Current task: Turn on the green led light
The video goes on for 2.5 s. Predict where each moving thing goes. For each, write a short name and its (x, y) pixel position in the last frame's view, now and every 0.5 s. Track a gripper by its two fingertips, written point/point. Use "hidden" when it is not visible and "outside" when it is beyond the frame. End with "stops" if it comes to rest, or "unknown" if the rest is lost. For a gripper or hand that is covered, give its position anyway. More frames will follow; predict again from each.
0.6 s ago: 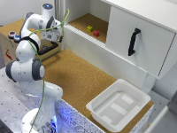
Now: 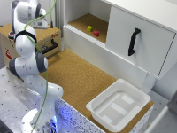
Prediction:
gripper: (40, 28)/(29, 28) (25, 24)/(14, 25) (16, 23)/(5, 24) (16, 23)/(5, 25) (19, 25)/(10, 27) (18, 28)/(17, 28)

